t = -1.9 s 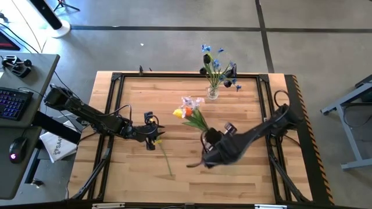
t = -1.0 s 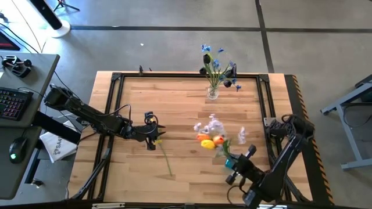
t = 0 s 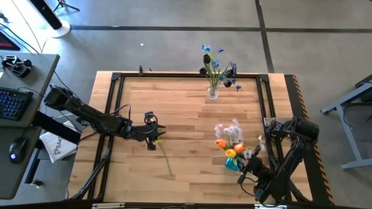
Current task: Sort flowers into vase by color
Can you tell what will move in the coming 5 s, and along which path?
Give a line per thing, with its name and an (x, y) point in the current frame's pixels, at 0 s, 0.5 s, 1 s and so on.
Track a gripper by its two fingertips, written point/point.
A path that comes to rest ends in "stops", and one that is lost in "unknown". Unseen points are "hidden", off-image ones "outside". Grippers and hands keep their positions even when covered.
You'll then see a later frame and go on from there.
teal flower vase: (233, 163) (233, 163) (233, 164) (231, 160) (225, 154) (217, 147) stops
robot's left gripper: (166, 128)/(166, 132) (167, 130)/(167, 134) (168, 132)/(168, 136) (168, 134)/(168, 138) (168, 134)/(168, 138) (158, 133)/(158, 137) (148, 136)/(149, 139) (159, 143)/(160, 146) (158, 153)/(159, 154) (158, 162)/(159, 163) (155, 159)/(159, 160)
robot's right gripper: (231, 155)/(232, 152) (236, 163)/(242, 154) (242, 176)/(248, 169) (237, 164)/(239, 162) (231, 154)/(231, 153) (223, 146)/(223, 146) (231, 151)/(234, 148) (233, 178)/(237, 171) (242, 203)/(242, 193) (242, 204)/(241, 194) (244, 202)/(244, 192)

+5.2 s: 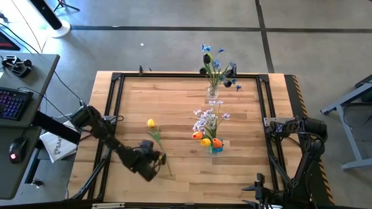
yellow tulip: (159, 143) (151, 133) (139, 132) (135, 138) (152, 140) (172, 150) (195, 181) (201, 186) (206, 191) stops
robot's left gripper: (155, 151)/(160, 152) (156, 132)/(161, 134) (145, 135)/(150, 137) (133, 142)/(138, 144) (135, 145)/(135, 145) (166, 156)/(166, 156) (192, 185)/(192, 185) (206, 188)/(206, 188) (206, 190)/(206, 190) (206, 187)/(206, 187) (205, 186)/(205, 186)
robot's right gripper: (243, 201)/(243, 191) (243, 200)/(243, 190) (242, 199)/(243, 190) (242, 199)/(242, 190) (242, 199)/(242, 189) (241, 204)/(240, 194) (232, 206)/(231, 195) (214, 194)/(215, 186) (205, 191)/(206, 184) (206, 198)/(206, 190) (210, 193)/(210, 185)

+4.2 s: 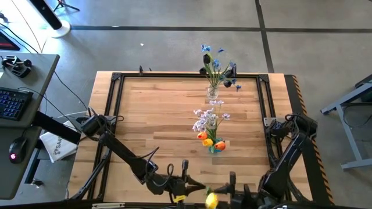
yellow tulip: (209, 193) (207, 191) (205, 189) (203, 188) (232, 152) (241, 134) (232, 132) (224, 133) (215, 136) stops
robot's left gripper: (205, 188)/(205, 188) (205, 187)/(205, 187) (205, 186)/(205, 186) (205, 183)/(205, 184) (199, 172)/(200, 177) (199, 171)/(200, 177) (200, 170)/(201, 175) (200, 170)/(201, 175) (200, 170)/(201, 175) (200, 170)/(200, 176) (196, 170)/(197, 175)
robot's right gripper: (208, 198)/(208, 191) (208, 198)/(208, 190) (206, 191)/(206, 183) (204, 186)/(204, 186) (234, 148)/(234, 148) (240, 132)/(240, 132) (231, 133)/(231, 133) (224, 132)/(224, 132) (218, 143)/(220, 136) (237, 150)/(236, 140) (239, 141)/(238, 138)

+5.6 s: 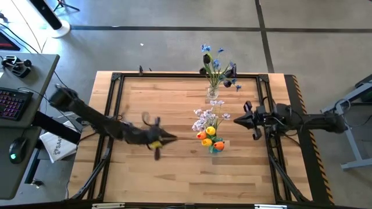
robot's left gripper: (178, 139)/(179, 141) (153, 118)/(152, 118) (146, 116)/(146, 117) stops

